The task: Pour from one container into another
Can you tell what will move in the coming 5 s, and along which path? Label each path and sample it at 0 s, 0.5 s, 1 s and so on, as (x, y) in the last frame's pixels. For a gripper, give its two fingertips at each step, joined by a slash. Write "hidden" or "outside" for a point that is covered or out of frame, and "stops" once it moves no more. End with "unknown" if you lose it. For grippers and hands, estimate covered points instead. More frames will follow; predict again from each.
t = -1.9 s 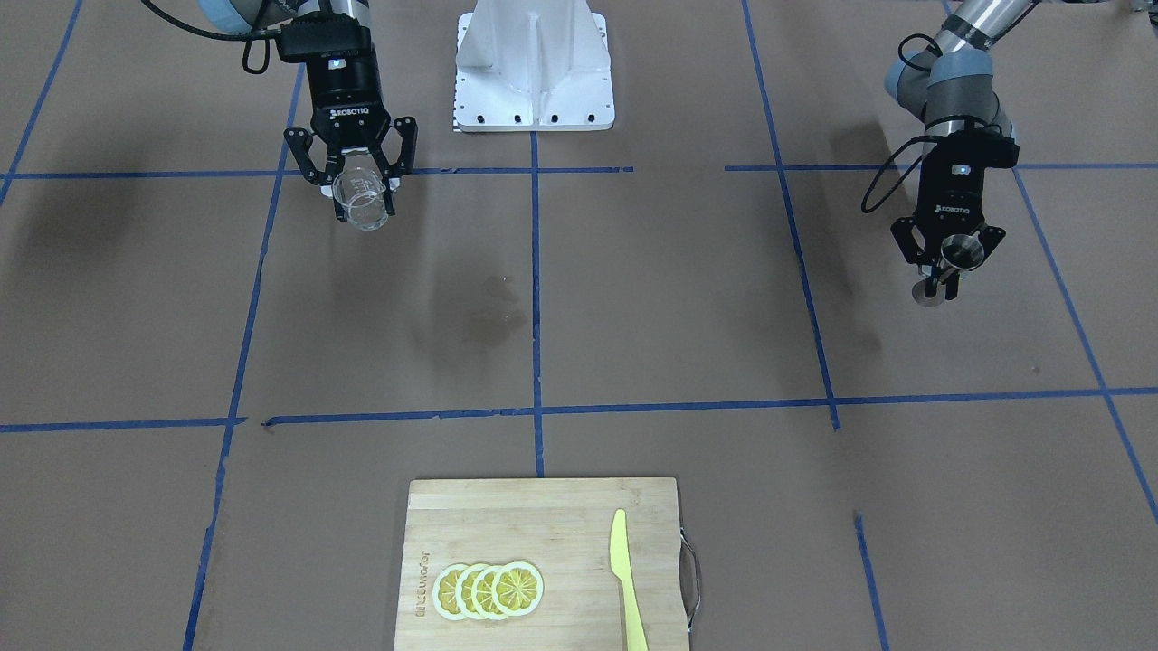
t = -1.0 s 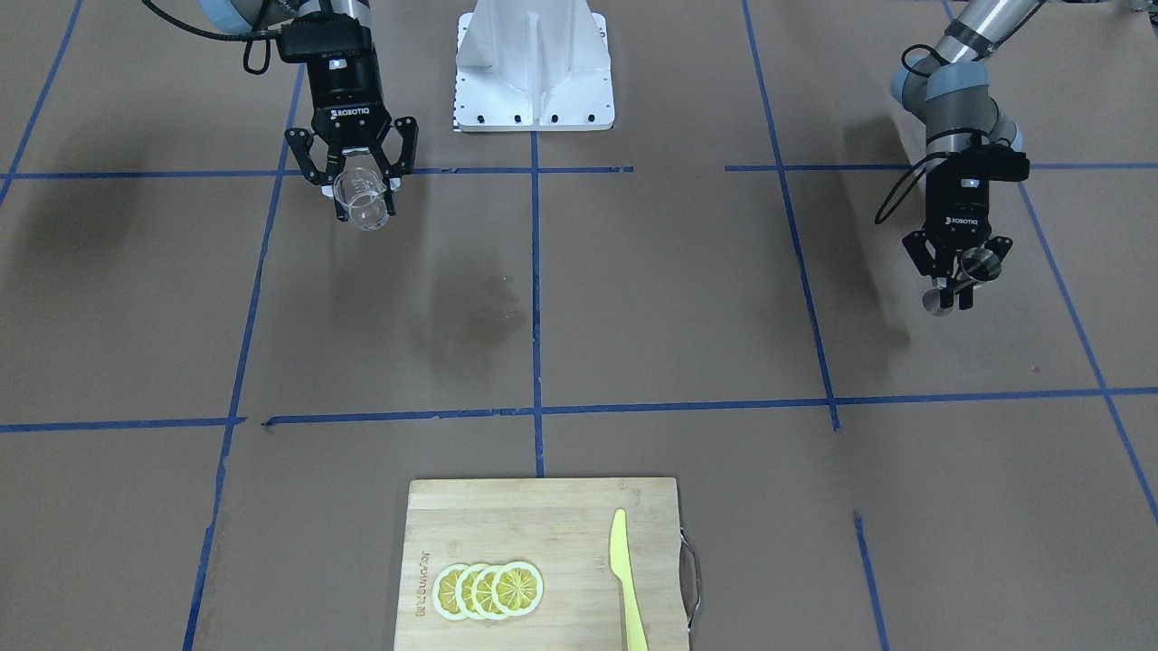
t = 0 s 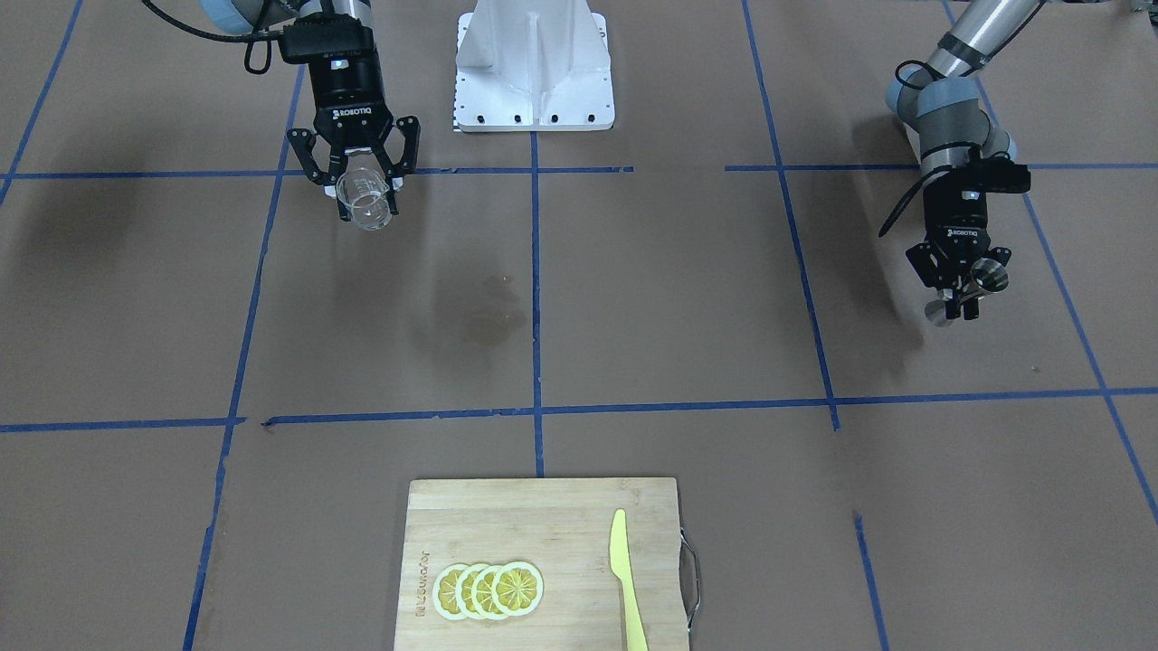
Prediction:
robot's left gripper: (970, 320)/(955, 320) (962, 319)/(947, 318) (952, 319)/(938, 318) (949, 319)/(935, 318) (946, 319)/(932, 318) (944, 319)/(929, 317) (953, 318)/(919, 314) (970, 311)/(910, 303) (978, 304)/(918, 296) (985, 282)/(925, 272) (998, 256)/(938, 243)

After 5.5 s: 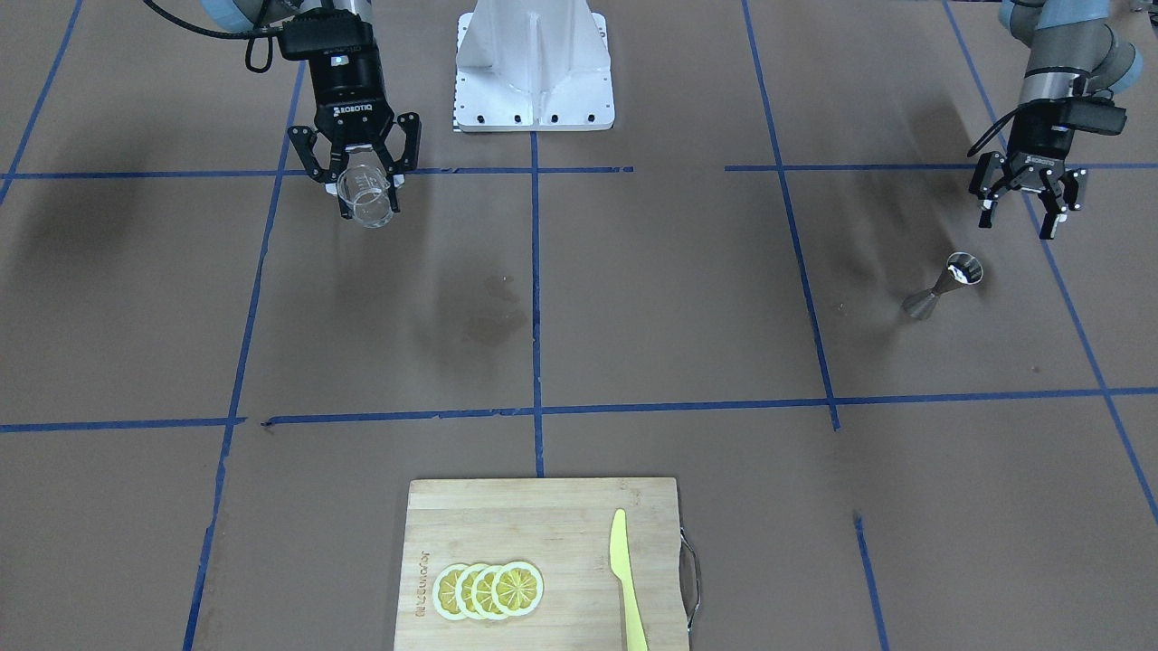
clear glass cup: (365, 192) (352, 213) (338, 235) (315, 258) (285, 273) (276, 277) stops
robot's left gripper: (1045, 241)/(988, 231) (1126, 272)/(1065, 270) outside/(1143, 336) outside outside outside outside outside outside outside/(1148, 358) outside
robot's right gripper: (390, 217)/(346, 223) (378, 223)/(334, 228) (364, 245)/(322, 248) (337, 284)/(298, 287) (299, 300)/(261, 302) (288, 304)/(251, 305) stops

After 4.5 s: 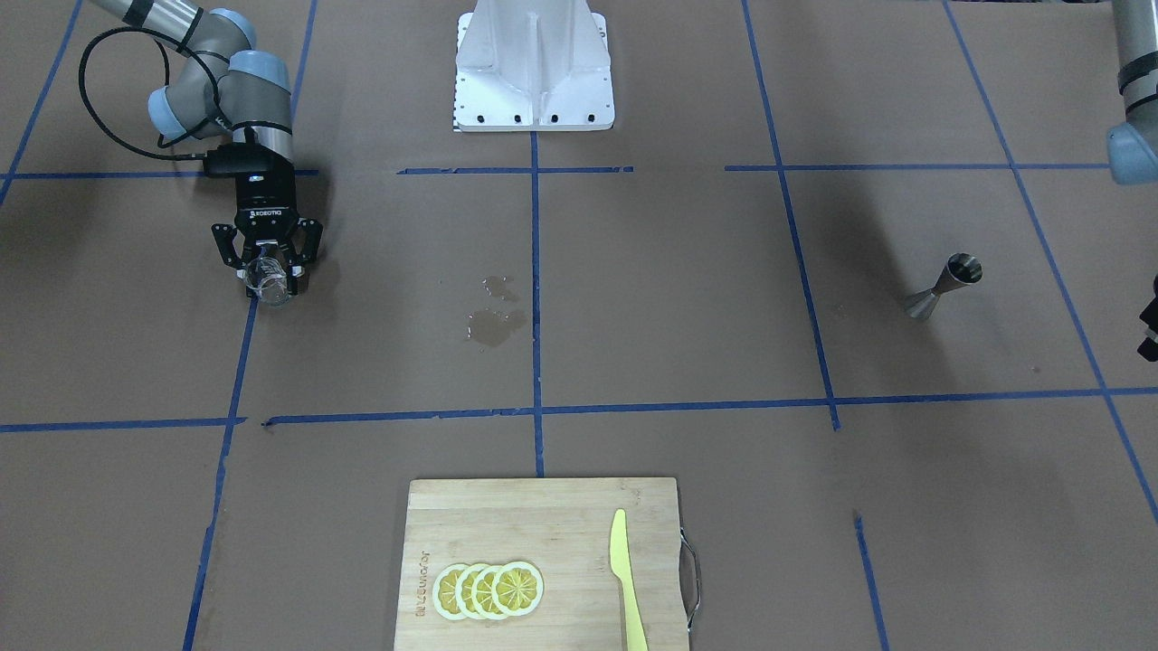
robot's left gripper: outside/(1148, 358) outside outside outside outside outside outside outside outside outside outside
robot's right gripper: (286, 301)/(250, 303) (287, 300)/(251, 302) (291, 297)/(251, 300) (297, 292)/(248, 296) (305, 279)/(240, 285) (277, 257)/(213, 267) (196, 239)/(131, 253) (140, 238)/(72, 254) (59, 305)/outside outside outside

